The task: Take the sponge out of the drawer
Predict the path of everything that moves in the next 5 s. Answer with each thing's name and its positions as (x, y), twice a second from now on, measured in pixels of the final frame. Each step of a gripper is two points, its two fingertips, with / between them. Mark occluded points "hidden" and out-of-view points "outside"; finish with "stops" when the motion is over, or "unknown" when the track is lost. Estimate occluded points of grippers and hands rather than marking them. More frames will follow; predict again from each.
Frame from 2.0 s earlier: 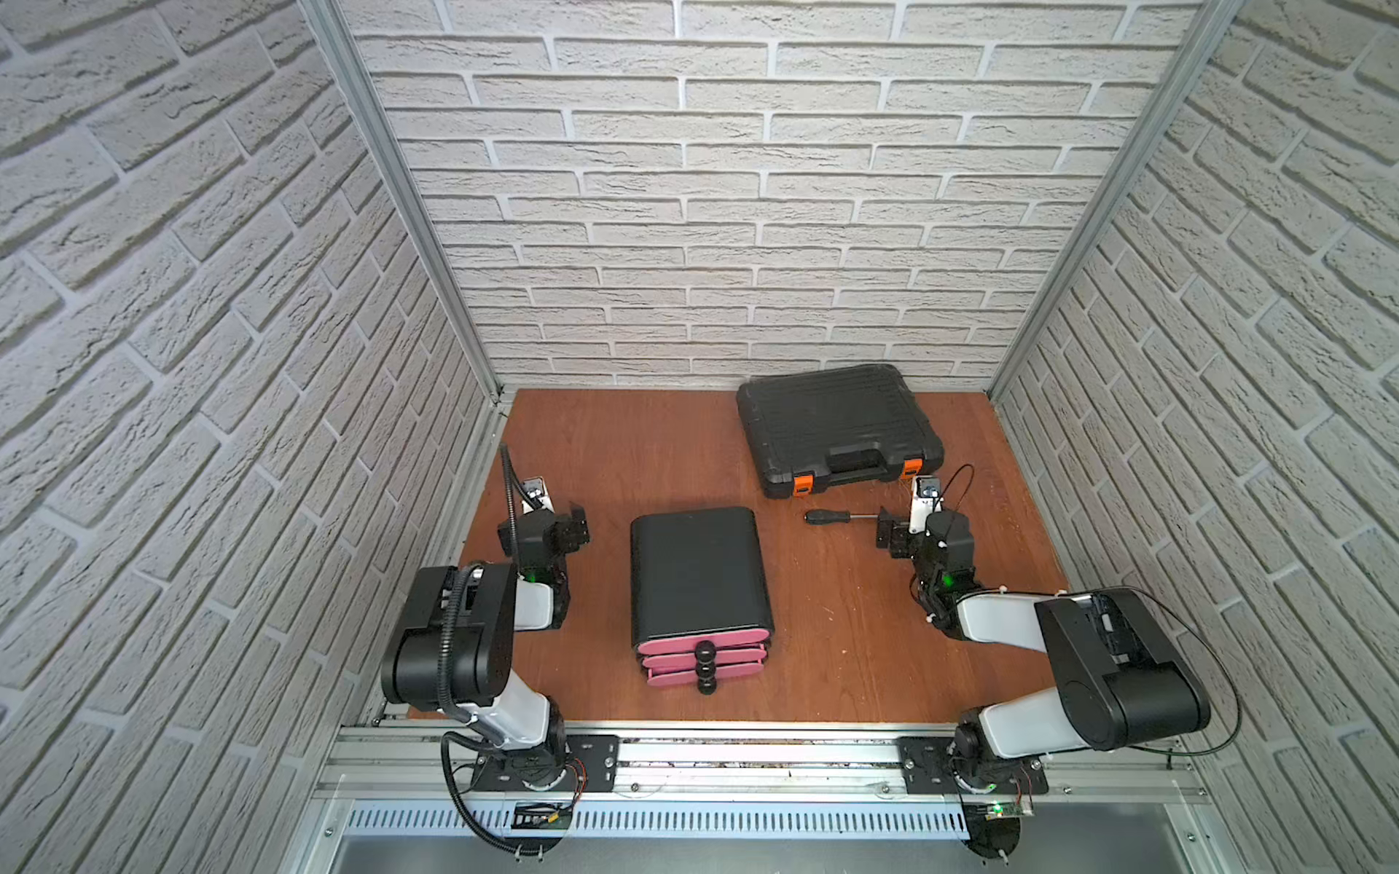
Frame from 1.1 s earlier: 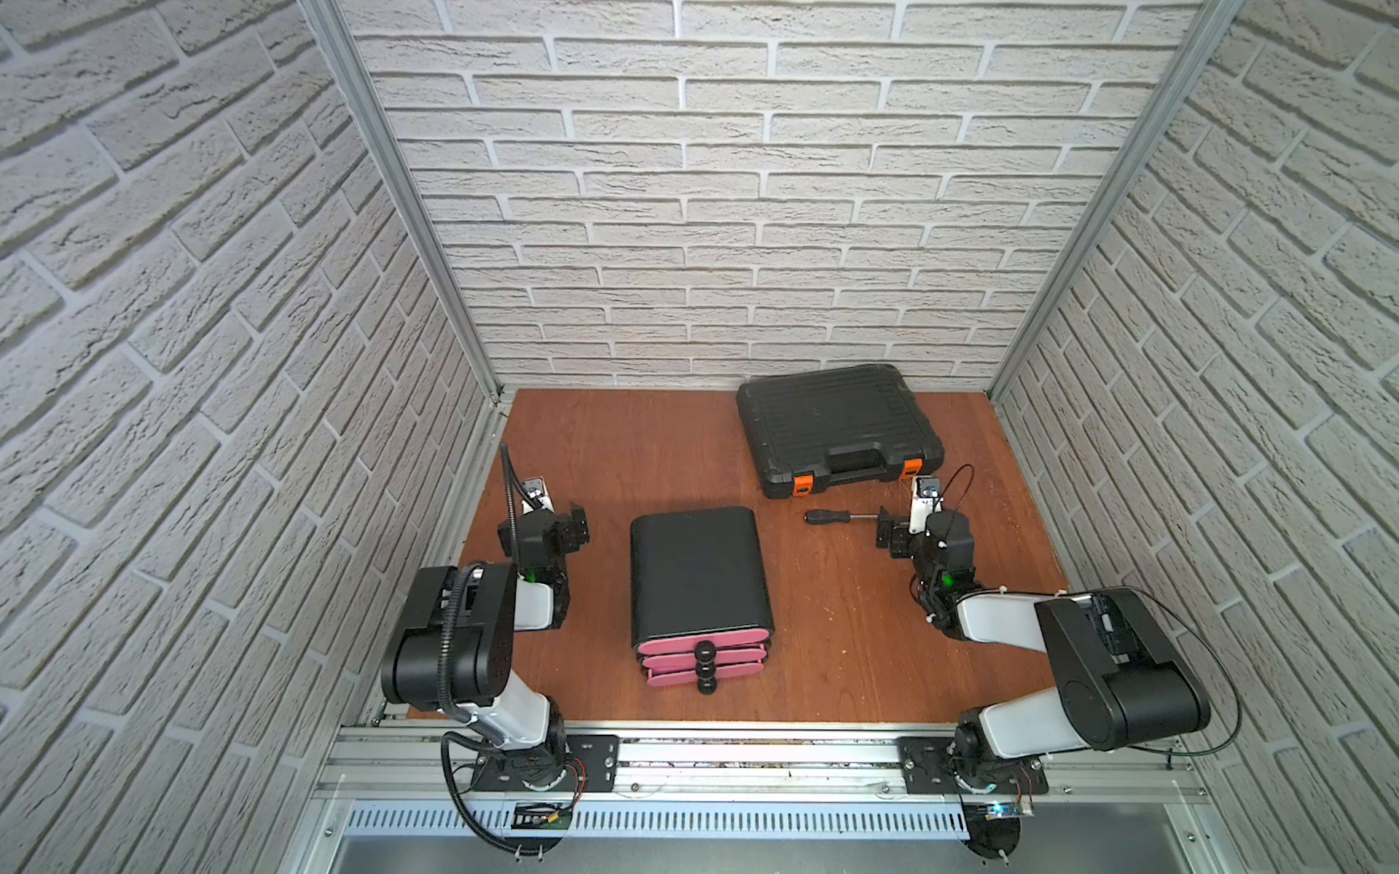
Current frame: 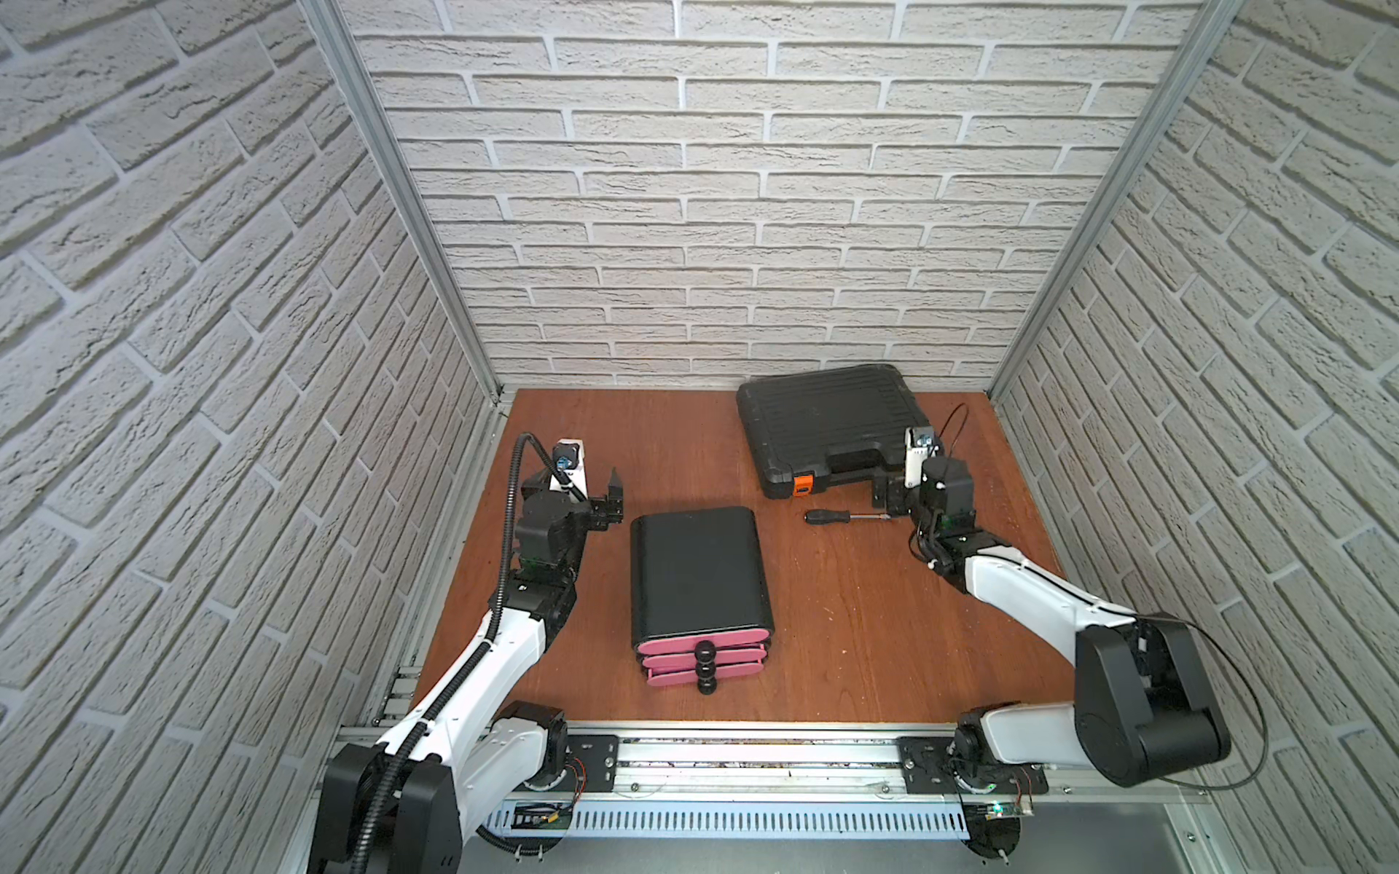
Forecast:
robot's left gripper: (552, 468)/(612, 470) (598, 488)/(646, 480) (636, 523)/(675, 515) (619, 535)/(662, 530) (632, 570)/(670, 563) (634, 569)/(665, 556) (638, 555)/(668, 542) (610, 537)/(658, 528) (595, 493)/(641, 480) (628, 480)/(667, 472) (631, 477)/(670, 472)
robot's right gripper: (877, 471)/(931, 467) (771, 502)/(819, 484) (735, 544)/(780, 524) (737, 553)/(779, 535) (724, 571)/(757, 555) (714, 532)/(743, 521) (669, 501)/(687, 489) (708, 500)/(736, 479) (802, 553)/(847, 527) (798, 602)/(841, 577) (773, 603)/(815, 576)

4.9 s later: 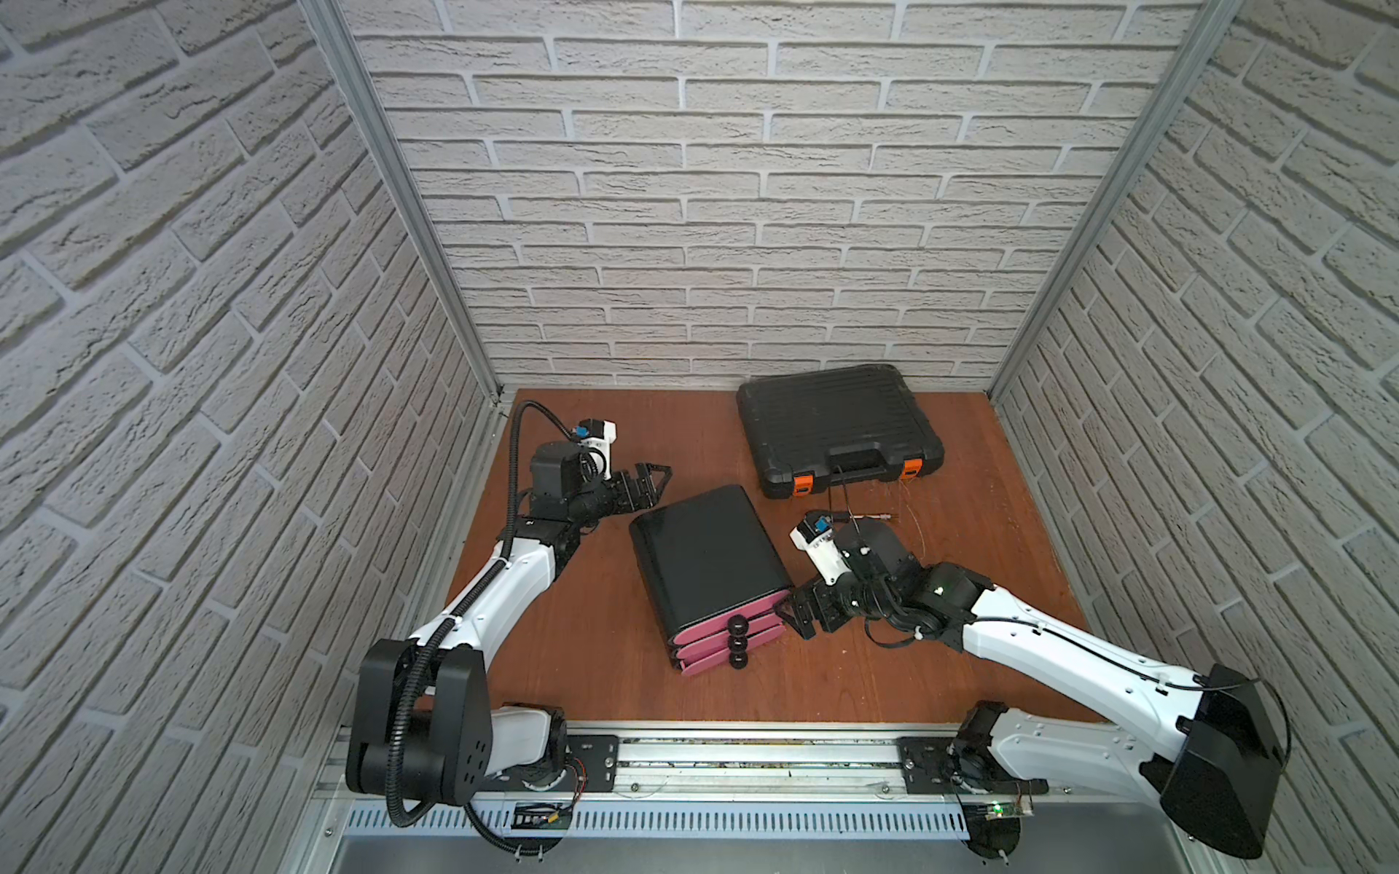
black drawer cabinet: (710, 579) (686, 544) (667, 530) (654, 522) (651, 522) (651, 522) (651, 522) (648, 522) (640, 521) (626, 515) (614, 511)
pink drawer with black knob: (713, 566) (689, 531) (671, 517) (658, 508) (656, 507) (656, 507) (656, 507) (653, 507) (645, 504) (630, 499) (625, 496)
robot's left gripper: (631, 478)/(670, 471) (624, 478)/(663, 472) (602, 485)/(644, 477) (591, 493)/(634, 482) (582, 475)/(629, 466) (656, 467)/(697, 466) (660, 466)/(700, 465) (659, 464)/(699, 463) (655, 466)/(695, 464) (639, 470)/(680, 467) (627, 470)/(669, 465)
robot's right gripper: (776, 606)/(817, 579) (734, 568)/(772, 538) (724, 530)/(757, 505) (714, 504)/(743, 484) (732, 497)/(754, 485) (719, 495)/(728, 491) (709, 503)/(716, 500) (702, 532)/(710, 530) (698, 522)/(705, 520) (677, 499)/(683, 498) (676, 501)/(682, 498)

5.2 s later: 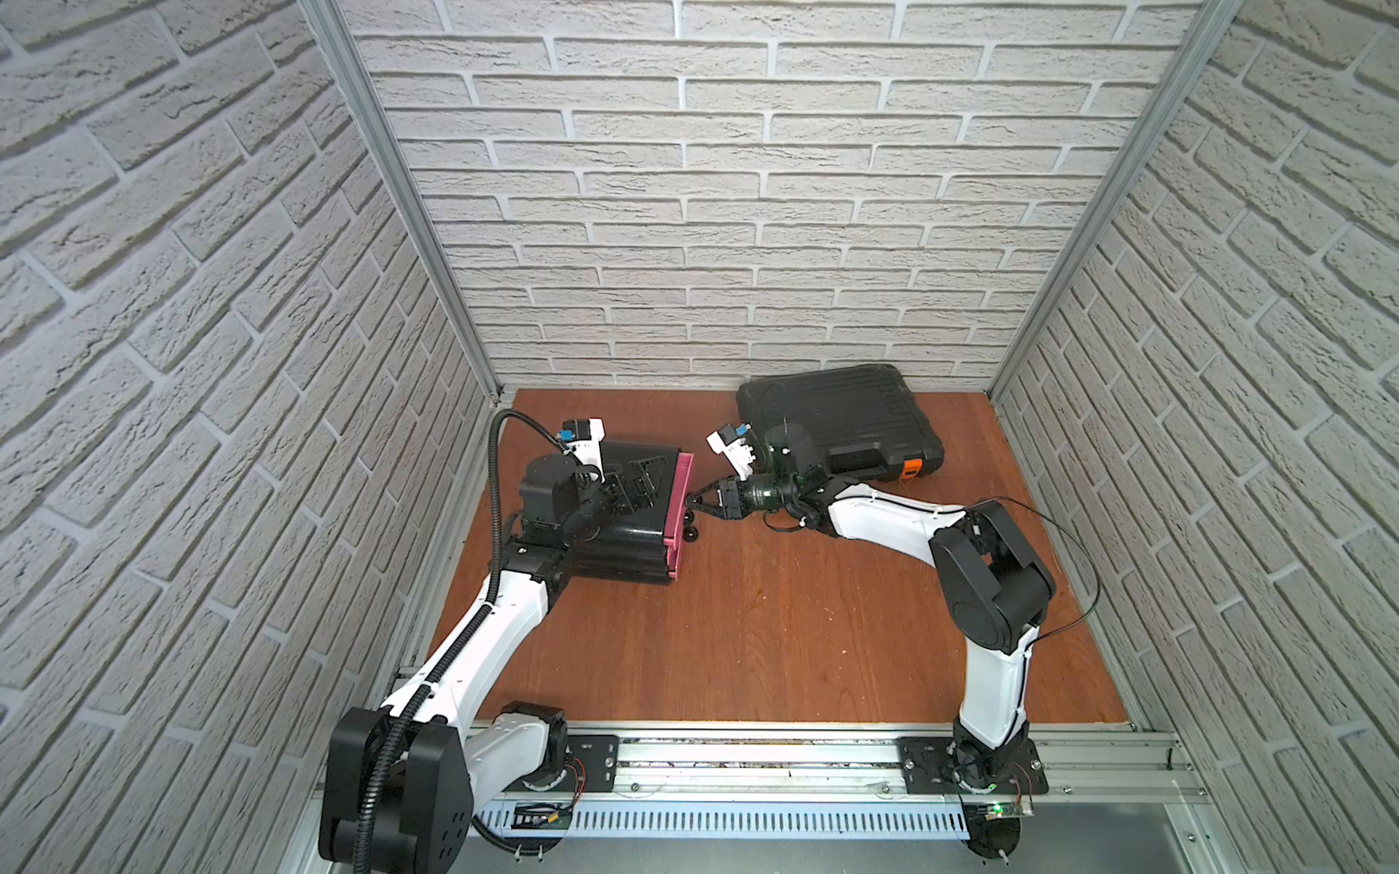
pink drawer with black knob: (630, 496) (665, 496) (685, 499) (691, 500) (698, 502) stops
green and yellow sponge: hidden (682, 500) (700, 503) (708, 503) (721, 508) (732, 516) (732, 516) (732, 516) (731, 514) (726, 508) (720, 502)
yellow sponge: hidden hidden (658, 499) (667, 501) (678, 504) stops
robot's right gripper: (687, 503)/(693, 499) (727, 502)/(734, 499) (746, 507)/(754, 504) (752, 508)/(760, 505) (773, 478)/(784, 473) (739, 501)/(754, 493) (721, 518)/(739, 507) (714, 510)/(732, 500) (714, 511)/(724, 506) (715, 508)/(716, 507) (712, 496)/(713, 495)

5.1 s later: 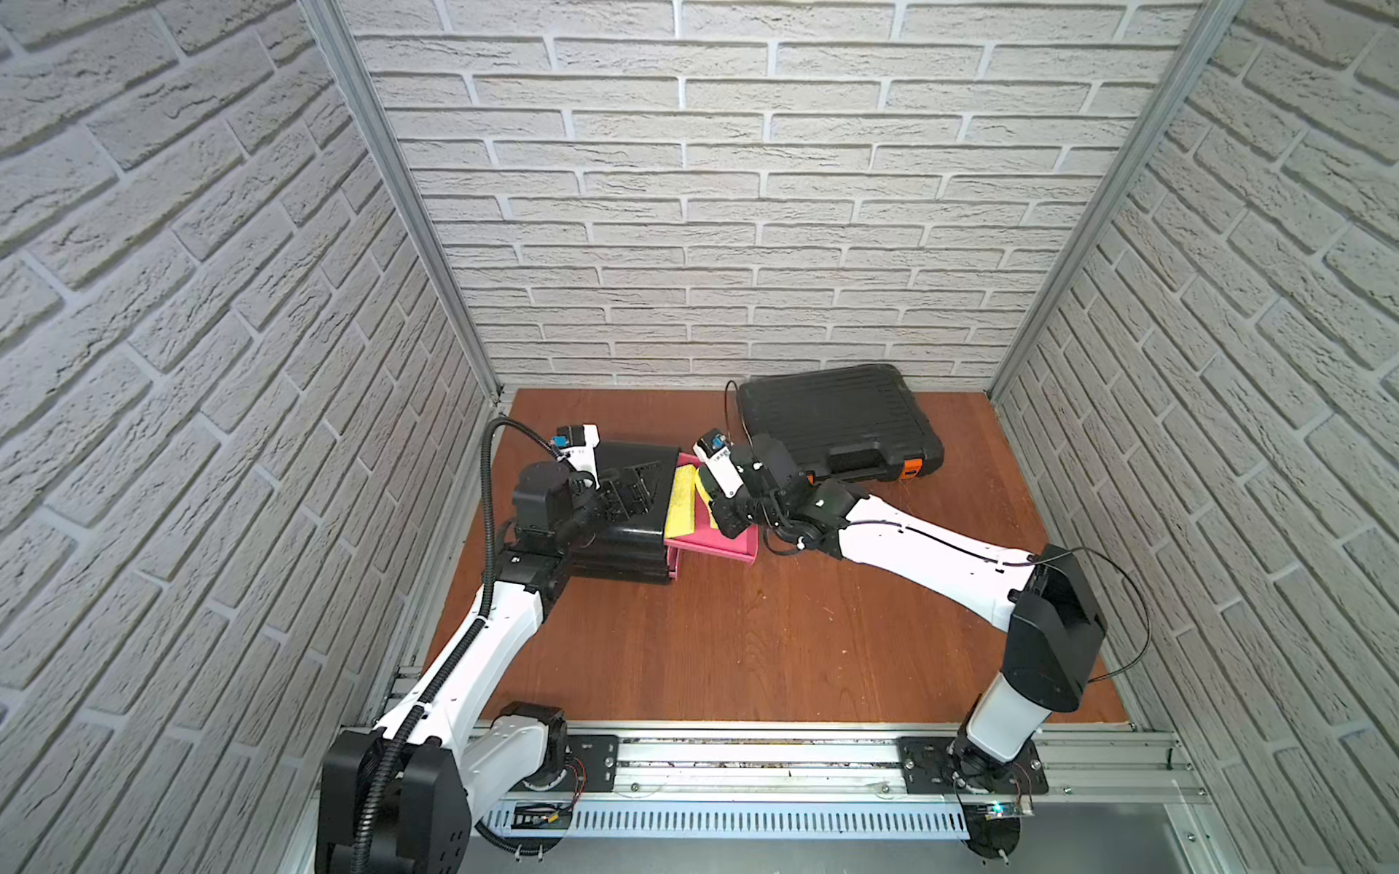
green and yellow sponge: (719, 500) (718, 499) (715, 500) (715, 499) (716, 497) (718, 495) (729, 507) (773, 564) (803, 583) (821, 579) (835, 573)
yellow sponge: (678, 503) (696, 510) (726, 522) stops
robot's left gripper: (620, 474)/(660, 466) (625, 470)/(664, 462) (659, 468)/(683, 454) (682, 473)/(700, 457) (698, 476)/(706, 468) (705, 470)/(706, 469) (711, 494)/(713, 494) (761, 550)/(764, 551) (796, 585)/(799, 585) (810, 575)/(813, 575) (824, 570)/(827, 570)
robot's right gripper: (711, 493)/(712, 493) (720, 487)/(720, 486) (712, 501)/(712, 501) (710, 497)/(710, 496) (709, 491)/(709, 490) (709, 489)/(714, 479) (752, 481)/(779, 457) (803, 488)/(839, 473) (824, 500)/(862, 490) (836, 507)/(877, 498) (875, 515)/(927, 508)

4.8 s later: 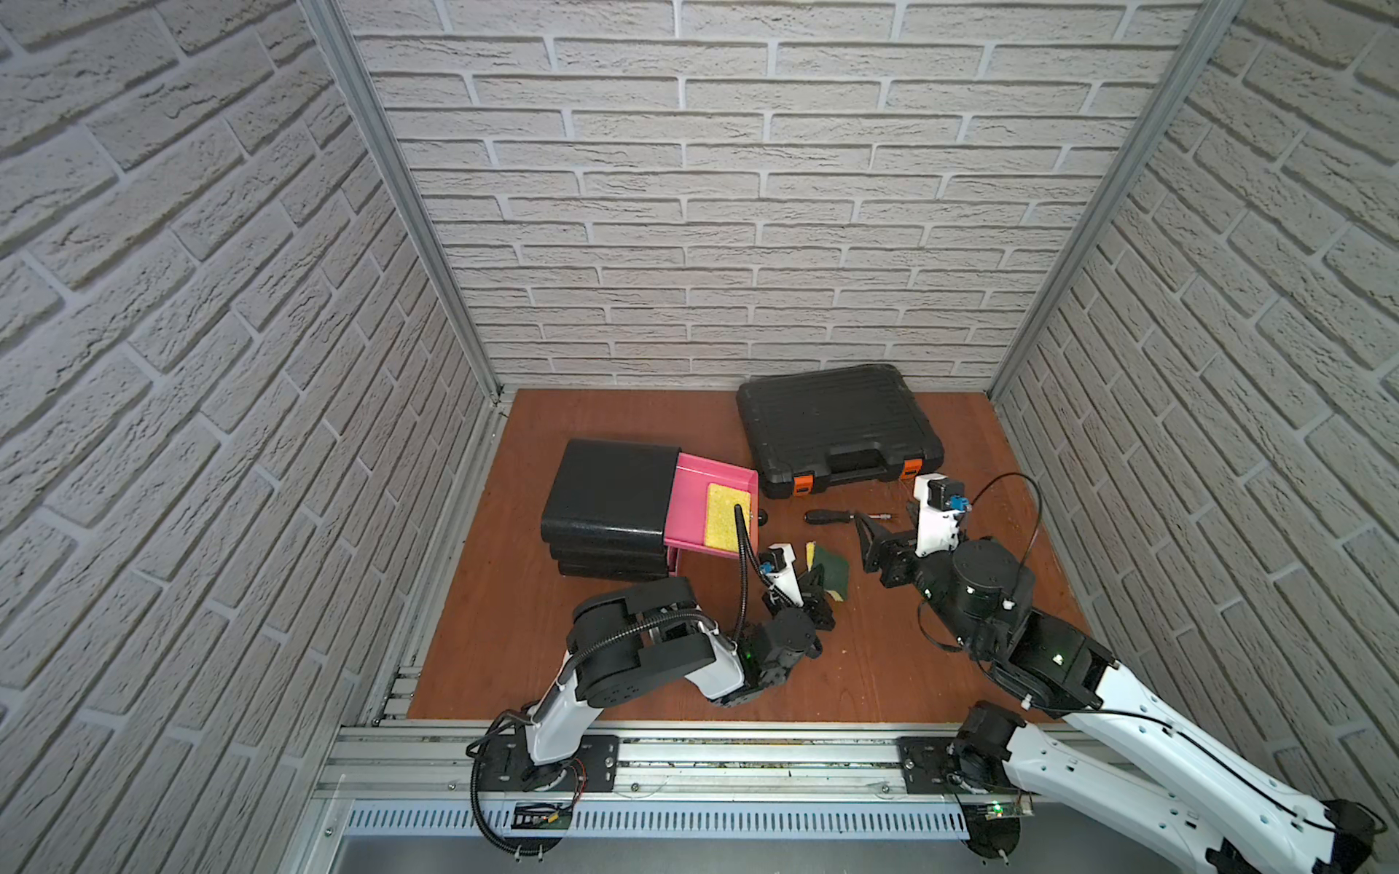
robot's left gripper: (821, 568)/(824, 568) (838, 571)/(841, 571) (832, 583)/(846, 582) (838, 585)/(852, 584) (818, 590)/(869, 586) (816, 591)/(869, 593) (806, 585)/(862, 591) (797, 592)/(853, 612) (811, 601)/(858, 634) (790, 561)/(842, 604) (657, 515)/(719, 539)
robot's right gripper: (857, 513)/(905, 505) (883, 521)/(940, 514) (875, 524)/(935, 516) (879, 522)/(941, 515) (875, 520)/(937, 514) (876, 519)/(939, 513) (878, 515)/(942, 510) (867, 497)/(930, 496) (863, 493)/(925, 495) (837, 481)/(893, 479) (770, 486)/(807, 480)

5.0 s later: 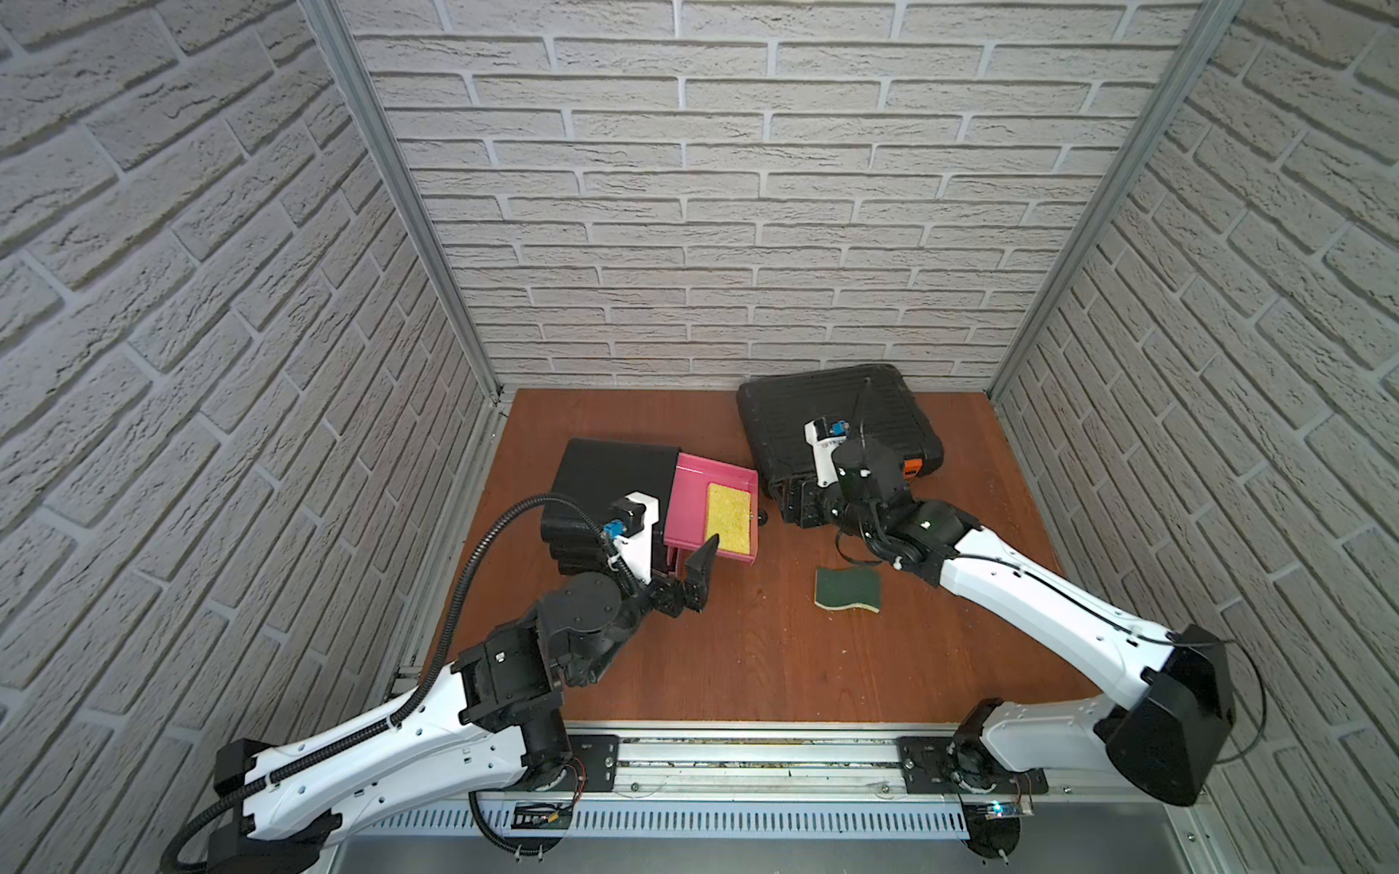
yellow sponge: (728, 518) (728, 518) (728, 518) (728, 518) (750, 513) (779, 569) (782, 589) (783, 604) (772, 595) stops
robot's left gripper: (657, 515)/(719, 539) (636, 528)/(695, 540) (633, 532)/(690, 543) (633, 535)/(690, 546) (628, 540)/(682, 547) (681, 567)/(722, 567) (712, 577)/(744, 565) (740, 582)/(765, 565) (758, 575)/(768, 568) (755, 567)/(756, 566) (753, 574)/(755, 575)
robot's right gripper: (770, 486)/(807, 480) (703, 497)/(727, 489) (700, 500)/(722, 492) (711, 499)/(712, 499) (732, 492)/(733, 492) (768, 565)/(769, 564) (772, 591)/(772, 590) (766, 599)/(766, 598) (760, 599)/(760, 598) (750, 598)/(758, 573) (758, 548)/(791, 517)

